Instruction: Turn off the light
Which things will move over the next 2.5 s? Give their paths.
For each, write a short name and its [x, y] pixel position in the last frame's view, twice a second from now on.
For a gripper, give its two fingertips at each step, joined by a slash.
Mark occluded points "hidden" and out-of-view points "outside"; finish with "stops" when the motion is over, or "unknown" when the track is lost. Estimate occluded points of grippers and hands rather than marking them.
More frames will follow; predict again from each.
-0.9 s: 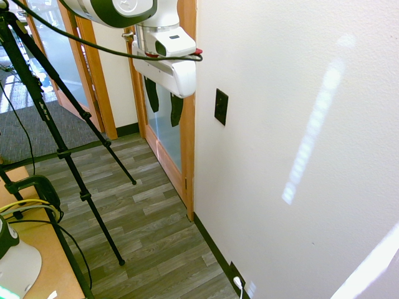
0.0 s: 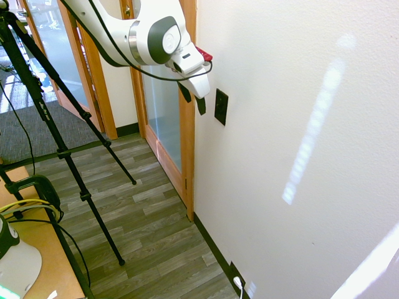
gripper: [202, 111]/[190, 101] [217, 111]/[207, 101] [220, 107]/[211, 99] [220, 106]/[217, 102] [218, 109]/[217, 108] [216, 114]/[216, 114]

